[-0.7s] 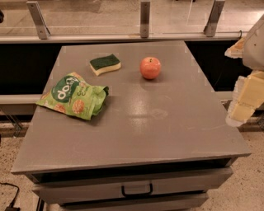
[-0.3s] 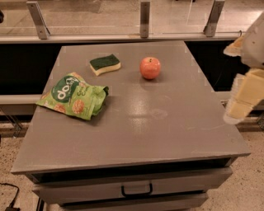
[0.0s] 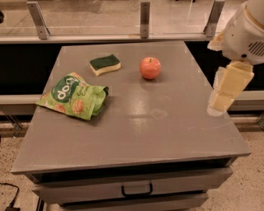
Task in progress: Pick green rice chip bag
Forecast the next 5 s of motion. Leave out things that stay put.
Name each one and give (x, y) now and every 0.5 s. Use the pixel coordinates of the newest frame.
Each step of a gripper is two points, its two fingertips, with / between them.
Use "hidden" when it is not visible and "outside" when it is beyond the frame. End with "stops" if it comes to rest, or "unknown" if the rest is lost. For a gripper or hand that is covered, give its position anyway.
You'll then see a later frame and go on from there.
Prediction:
green rice chip bag: (74, 97) (74, 97) (74, 97) (74, 97) (74, 97) (74, 97) (74, 97) (73, 97) (73, 96) (77, 88) (76, 80)
robot gripper: (214, 113)/(210, 47) (172, 103)/(171, 45) (142, 100)/(142, 46) (120, 100)/(121, 48) (109, 103)/(110, 54) (102, 107)/(102, 60) (99, 112)/(98, 68) (98, 110)/(97, 82) (96, 109)/(95, 96) (96, 99)/(95, 91) (97, 91)/(96, 83)

